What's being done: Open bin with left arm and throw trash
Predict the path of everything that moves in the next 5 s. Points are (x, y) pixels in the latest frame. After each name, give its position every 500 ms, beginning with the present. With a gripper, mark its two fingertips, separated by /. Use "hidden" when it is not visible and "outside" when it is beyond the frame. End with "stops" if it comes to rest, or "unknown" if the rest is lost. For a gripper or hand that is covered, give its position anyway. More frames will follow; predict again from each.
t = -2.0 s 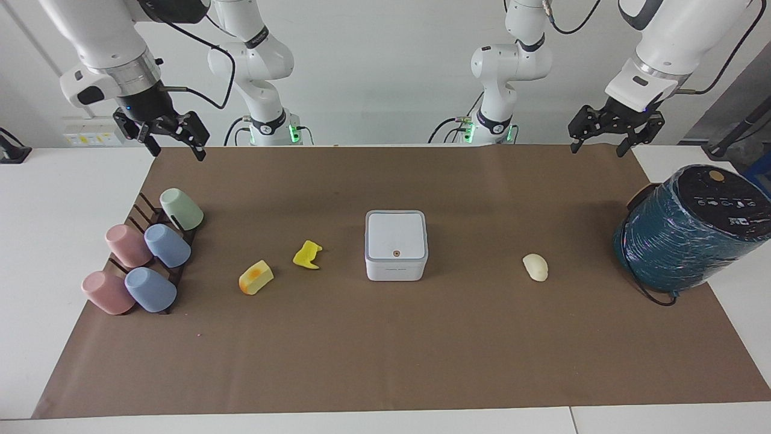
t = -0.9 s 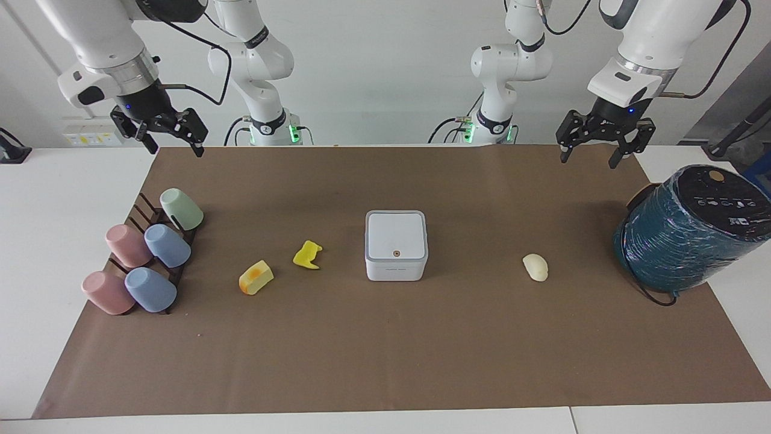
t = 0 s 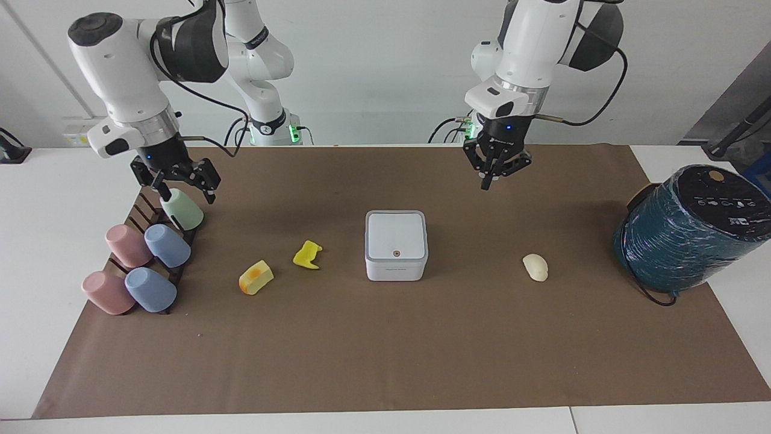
yellow-orange fruit chunk: (255, 277) (255, 277) (255, 277) (255, 277) (255, 278) (297, 265) (369, 245) (385, 241) (396, 242) stops
robot's left gripper: (484, 188)/(485, 188) (429, 228)/(430, 228) (400, 245)/(400, 245) (392, 248)/(392, 248) (409, 221)/(409, 221) (451, 202)/(451, 202) (482, 213)/(496, 214) (498, 233)/(534, 232) (517, 258)/(552, 259) (519, 267)/(552, 269) (529, 270)/(542, 271)
robot's right gripper: (170, 201)/(211, 203) (219, 264)/(255, 269) (232, 272)/(265, 278) (237, 274)/(268, 282) (250, 275)/(260, 277) (290, 262)/(293, 263) (376, 241)/(377, 242) (391, 239)/(393, 240) (385, 228)/(405, 242) (380, 224)/(404, 240) (303, 246)/(336, 256)

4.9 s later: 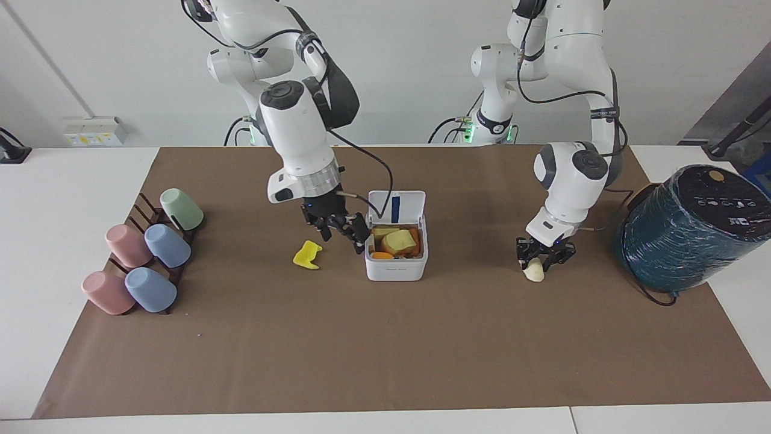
yellow peel scrap: (307, 254) (307, 254) (307, 254) (307, 255) (308, 256) (313, 255) (350, 241) (391, 227) (394, 234) stops
cream oval scrap: (534, 268) (524, 264) (487, 256) (431, 240) (394, 237) (393, 245) (400, 250) stops
robot's left gripper: (525, 269)/(546, 271) (531, 268)/(537, 269) (490, 258)/(494, 259) (429, 240)/(433, 242) (386, 220)/(396, 226) (403, 218)/(436, 233) (458, 197)/(496, 209) (507, 172)/(548, 178) (522, 159)/(563, 164) (556, 155)/(598, 158) (592, 145)/(634, 145)
robot's right gripper: (329, 240)/(360, 251) (267, 259)/(304, 259) (280, 262)/(314, 257) (292, 261)/(324, 259) (299, 263)/(313, 262) (307, 260)/(308, 260) (352, 245)/(353, 245) (394, 227)/(395, 227) (389, 233)/(400, 237) (379, 227)/(408, 236) (334, 239)/(367, 245)

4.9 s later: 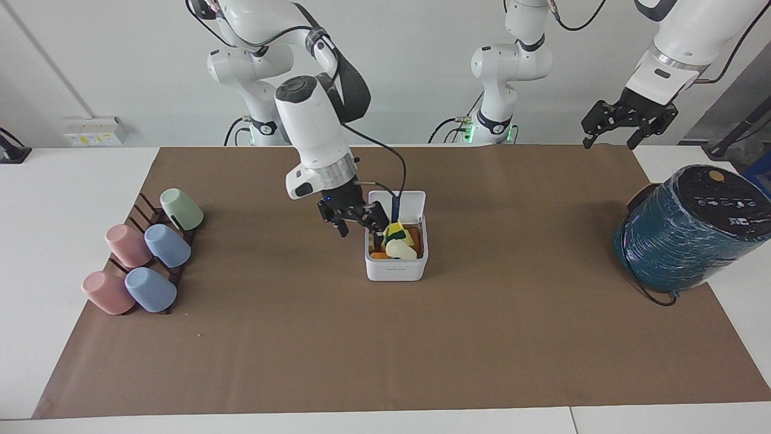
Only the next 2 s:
robot's right gripper: (347, 235)/(380, 242) (255, 240)/(293, 247) (198, 195)/(239, 204) (148, 142)/(192, 151) (153, 146)/(197, 153)

